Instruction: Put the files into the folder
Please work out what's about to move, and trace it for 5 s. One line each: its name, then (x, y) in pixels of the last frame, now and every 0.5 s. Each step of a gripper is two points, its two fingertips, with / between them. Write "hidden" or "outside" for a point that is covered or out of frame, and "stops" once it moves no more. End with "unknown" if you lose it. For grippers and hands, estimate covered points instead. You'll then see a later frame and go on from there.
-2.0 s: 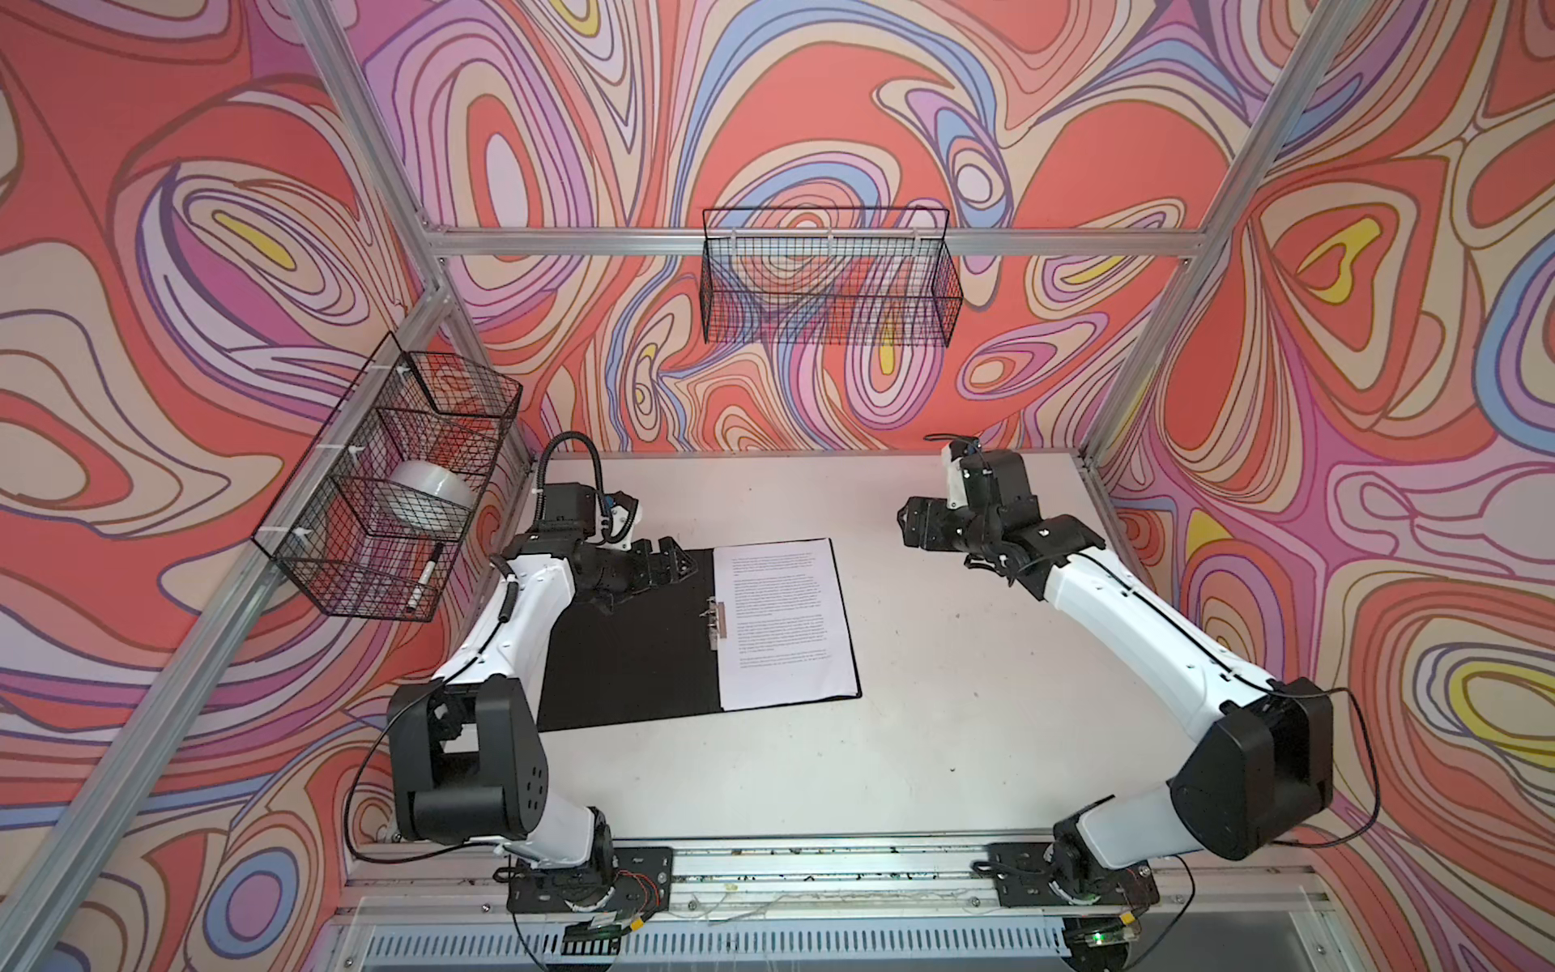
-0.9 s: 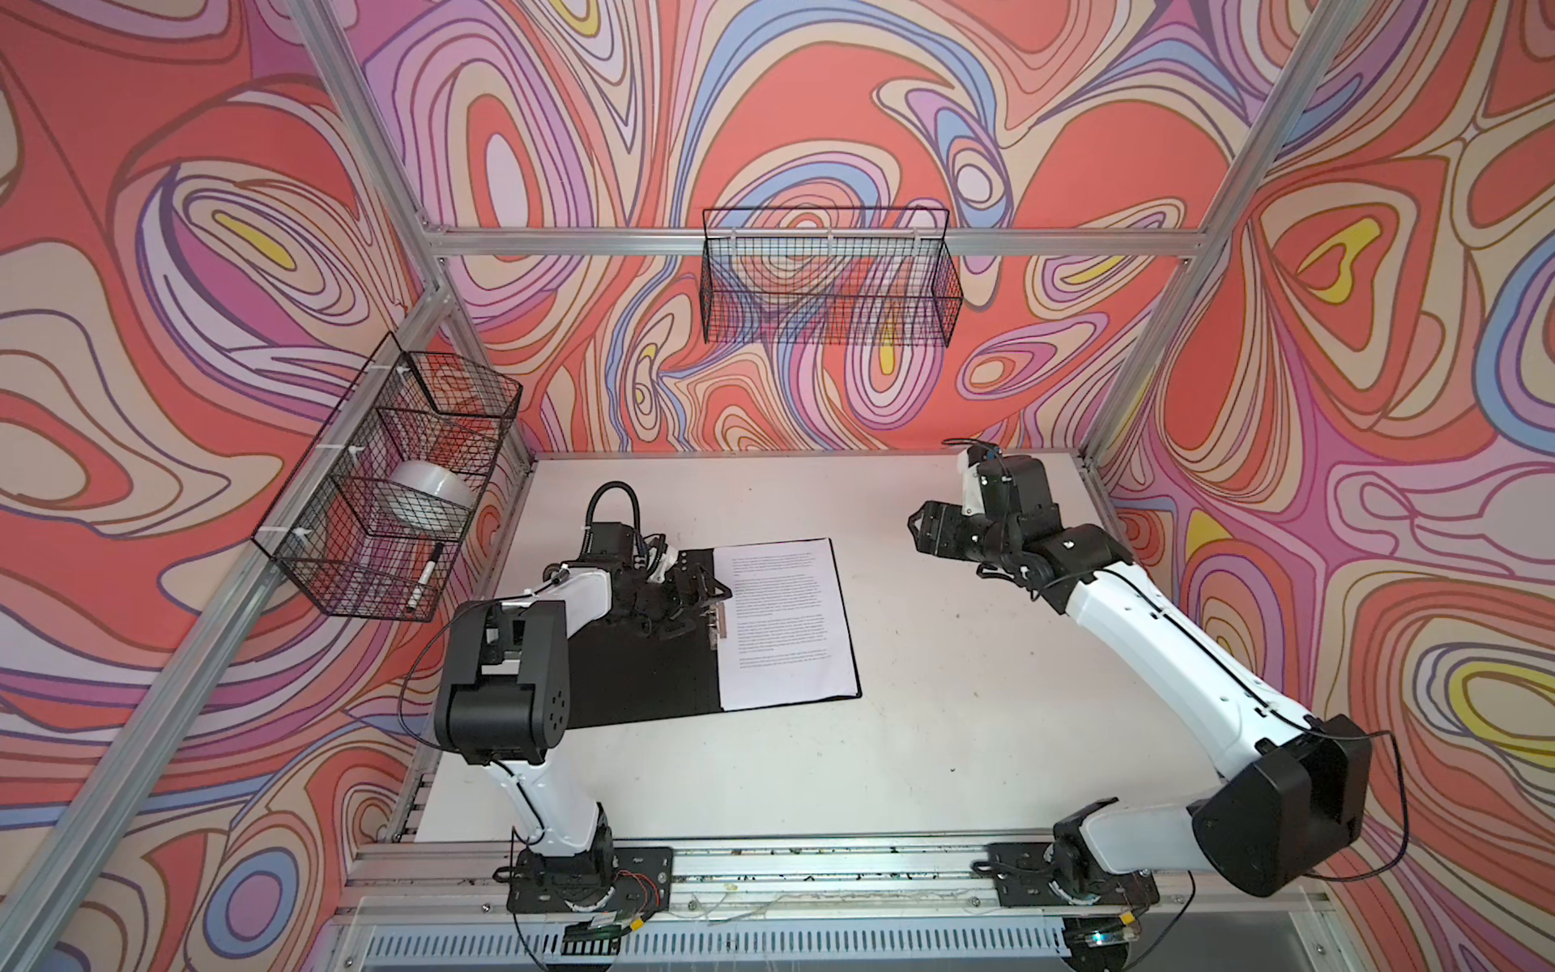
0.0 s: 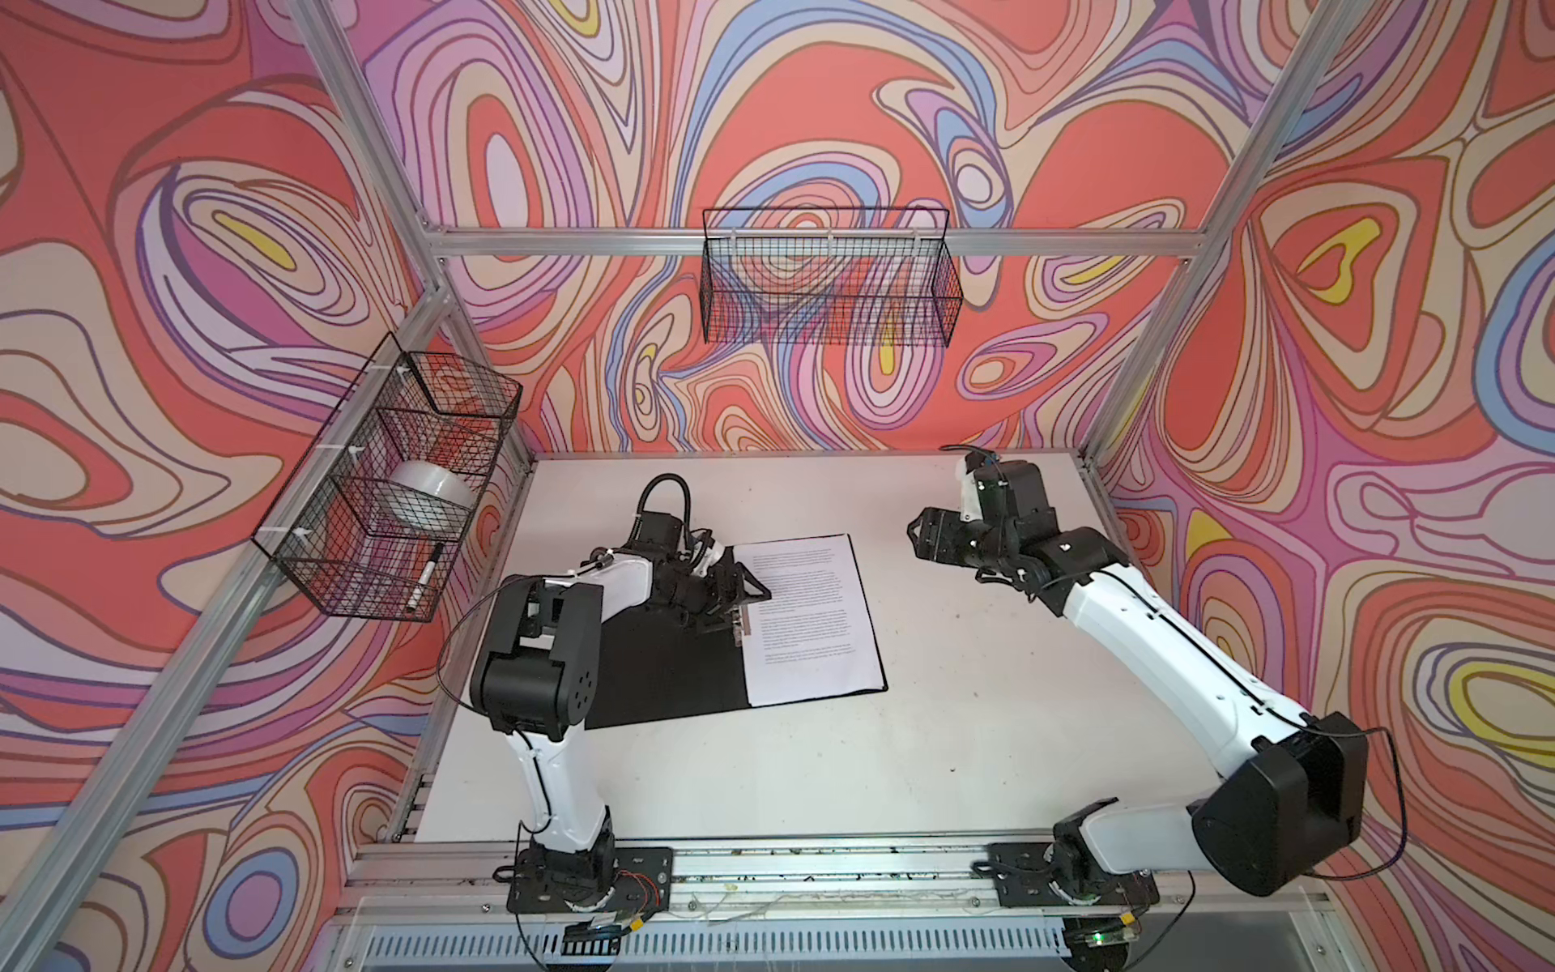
blue folder with black interior: (724, 629) (756, 629) stops
robot's left gripper: (735, 623)/(770, 597) (763, 622)/(799, 598) (729, 602)/(765, 579) (670, 598)/(720, 590) (661, 613)/(711, 610) (646, 616)/(697, 620) stops
robot's right gripper: (909, 529)/(954, 535) (910, 533)/(955, 539) (910, 522)/(954, 527) (793, 558)/(832, 548) (759, 594)/(787, 583) (751, 605)/(771, 596) (755, 612)/(769, 606) stops

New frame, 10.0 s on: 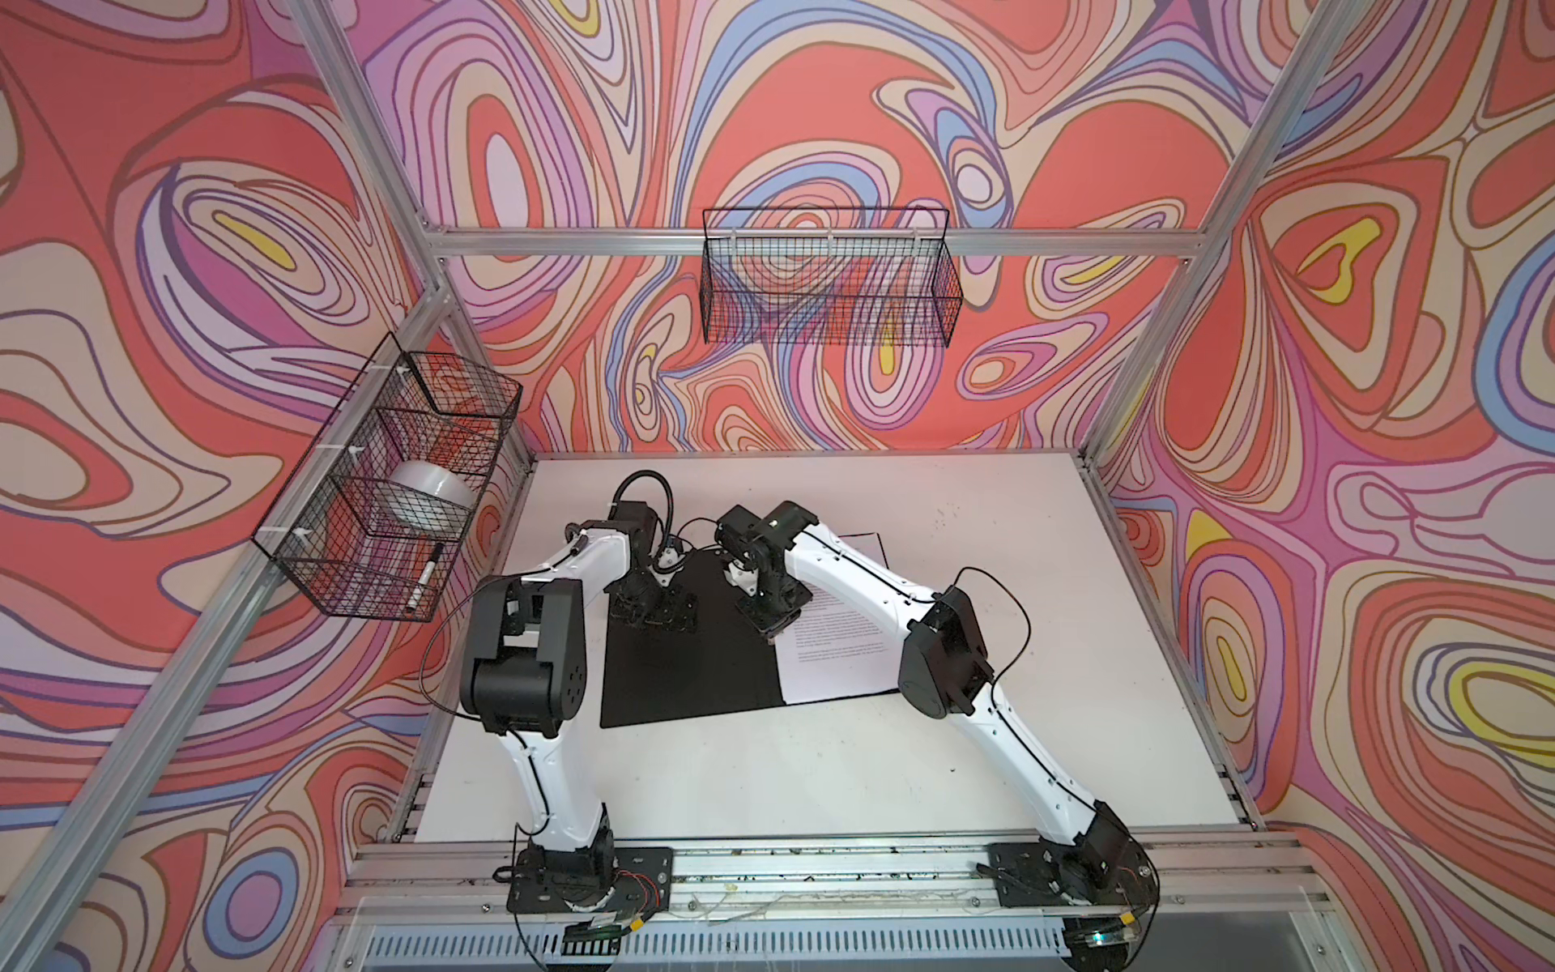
robot's left gripper: (646, 624)/(694, 631) (646, 623)/(693, 631) (645, 623)/(692, 631) (645, 623)/(692, 631) (644, 623)/(690, 630) (644, 625)/(690, 632) (644, 600)/(694, 609) (627, 600)/(681, 598) (598, 622)/(653, 613) (596, 630)/(651, 622) (598, 634)/(652, 626)
robot's right gripper: (772, 634)/(774, 632) (774, 636)/(776, 634) (775, 637)/(777, 635) (776, 639)/(779, 637) (776, 639)/(778, 637) (772, 635)/(776, 631) (766, 609)/(781, 598) (855, 520)/(879, 517) (897, 568)/(919, 573) (904, 575)/(925, 583) (900, 586)/(921, 594)

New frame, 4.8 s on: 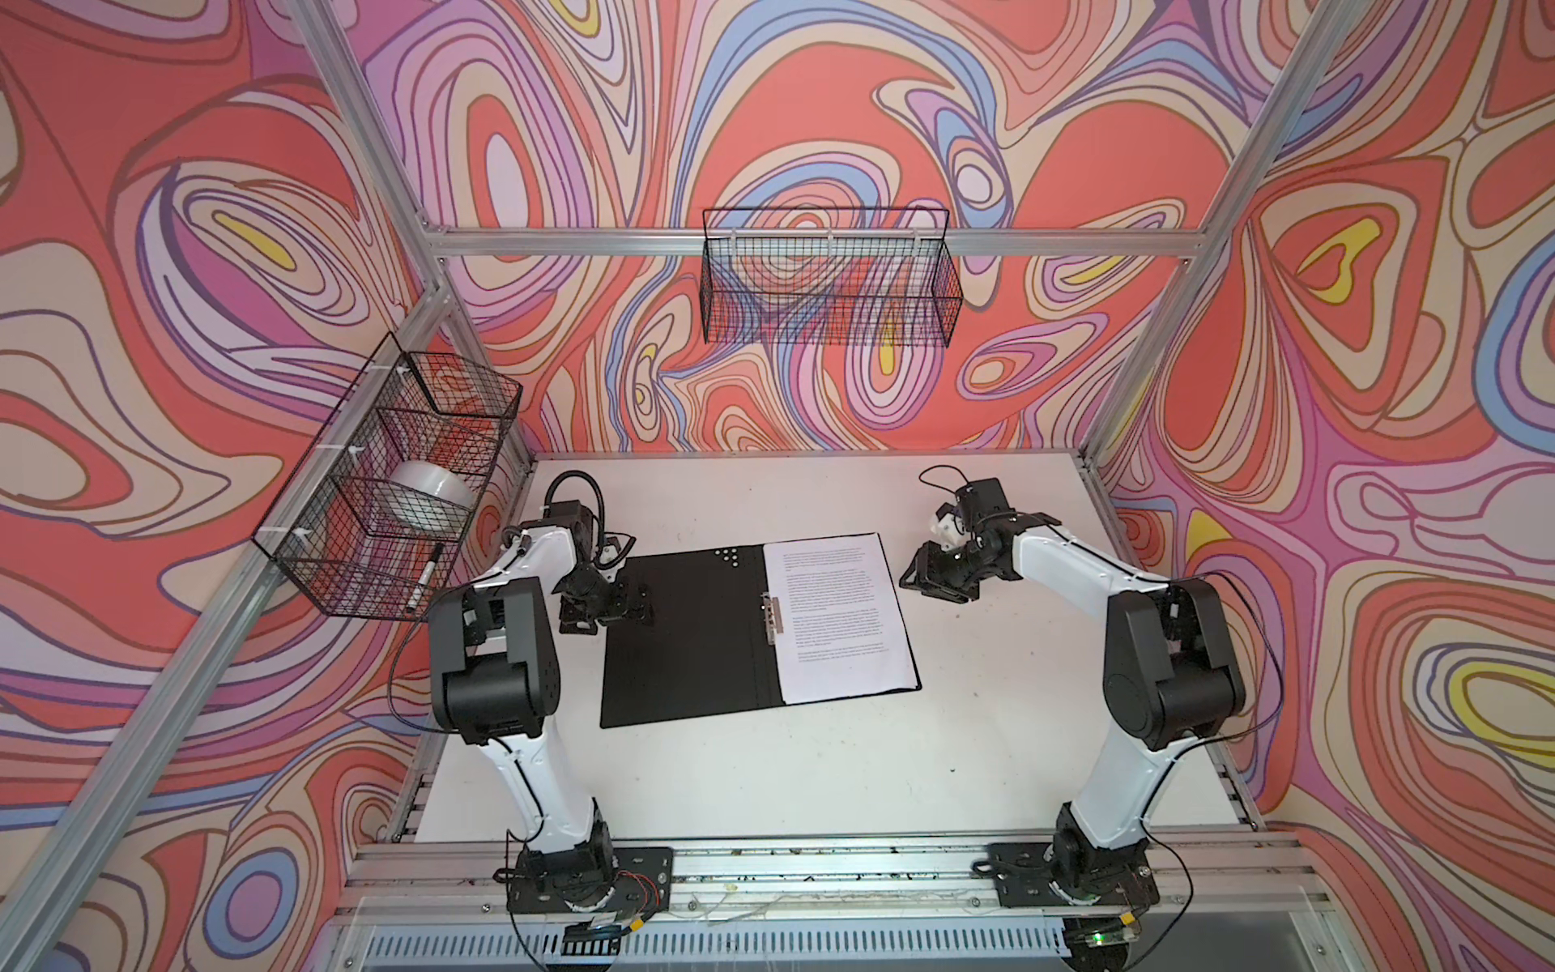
robot's left gripper: (597, 631)/(652, 623) (599, 636)/(653, 629) (599, 638)/(653, 631) (607, 635)/(659, 625) (618, 630)/(668, 620) (623, 628)/(672, 617) (628, 626)/(675, 611) (631, 616)/(677, 601) (634, 598)/(678, 582) (659, 594)/(696, 574) (663, 584)/(699, 564)

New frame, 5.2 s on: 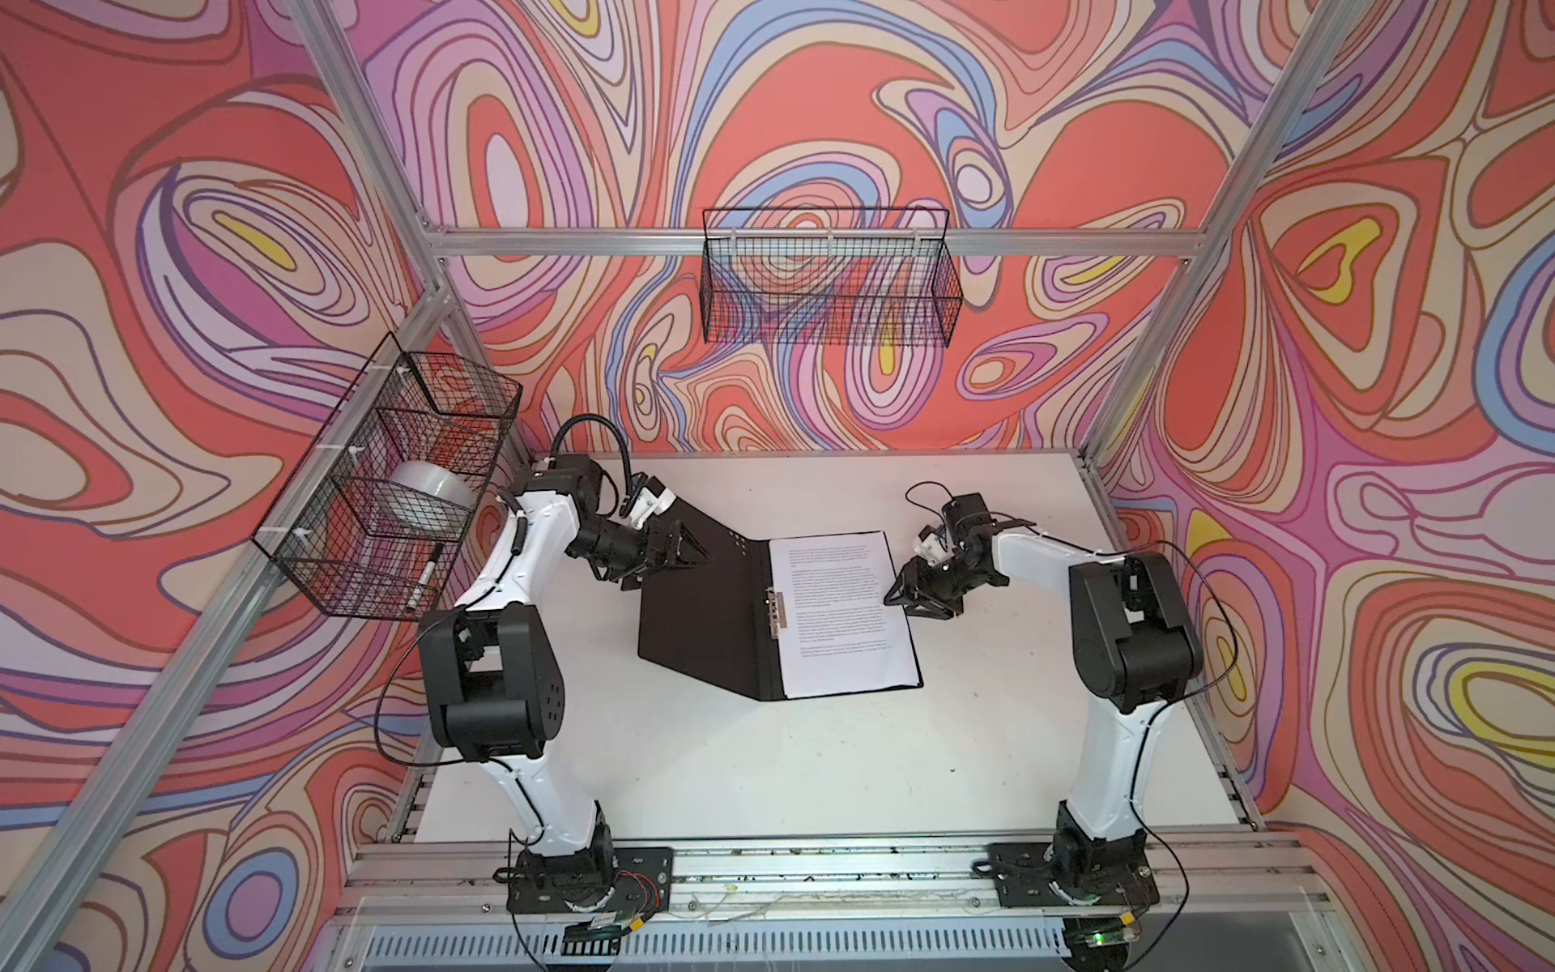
blue folder with black interior: (777, 607) (792, 603) (804, 600) (807, 598) (807, 595) (807, 596) (809, 598) (812, 609) stops
robot's left gripper: (676, 579)/(712, 562) (709, 562)/(745, 553) (737, 551)/(772, 545) (754, 556)/(789, 551) (773, 558)/(806, 556) (774, 560)/(807, 558) (766, 560)/(801, 563) (743, 582)/(780, 581) (732, 590)/(769, 588) (718, 591)/(755, 588) (679, 590)/(725, 587)
robot's right gripper: (884, 603)/(905, 613) (862, 608)/(883, 618) (871, 577)/(894, 587) (835, 546)/(846, 561) (811, 538)/(818, 554) (810, 533)/(816, 549) (818, 555)/(831, 569) (846, 590)/(869, 600) (866, 613)/(894, 620) (854, 615)/(881, 623) (861, 599)/(892, 605)

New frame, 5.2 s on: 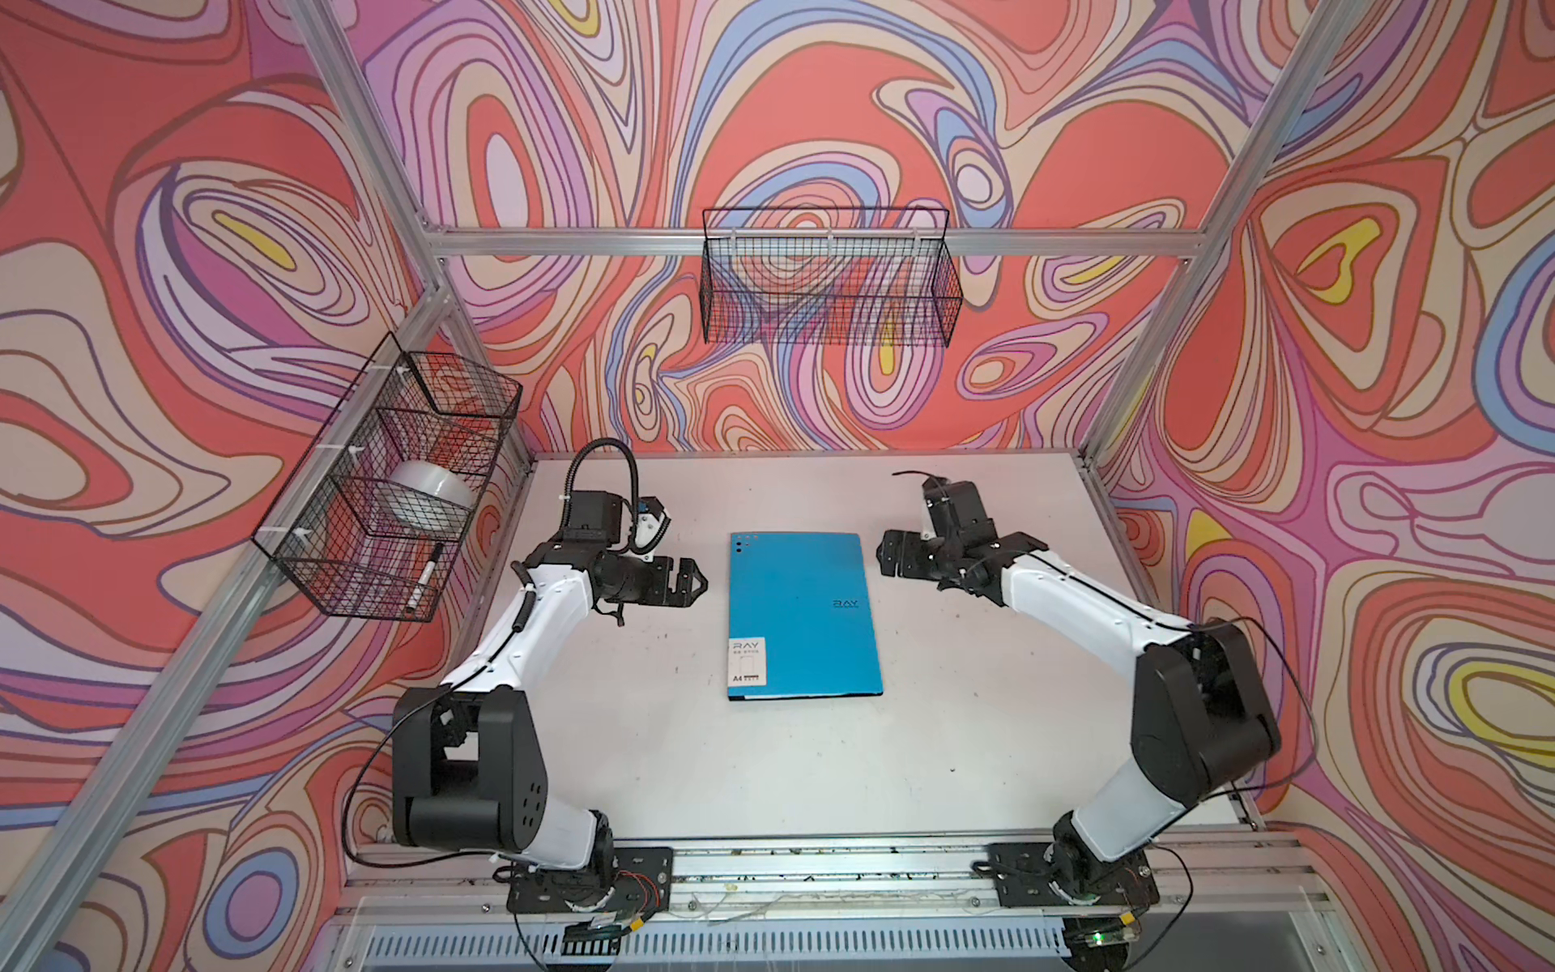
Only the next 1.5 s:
robot's left gripper: (650, 584)/(702, 586) (606, 608)/(661, 605) (597, 615)/(653, 613) (597, 597)/(653, 597)
robot's right gripper: (879, 552)/(930, 557) (944, 561)/(1002, 559) (1001, 581)/(1061, 591) (986, 559)/(1042, 566)

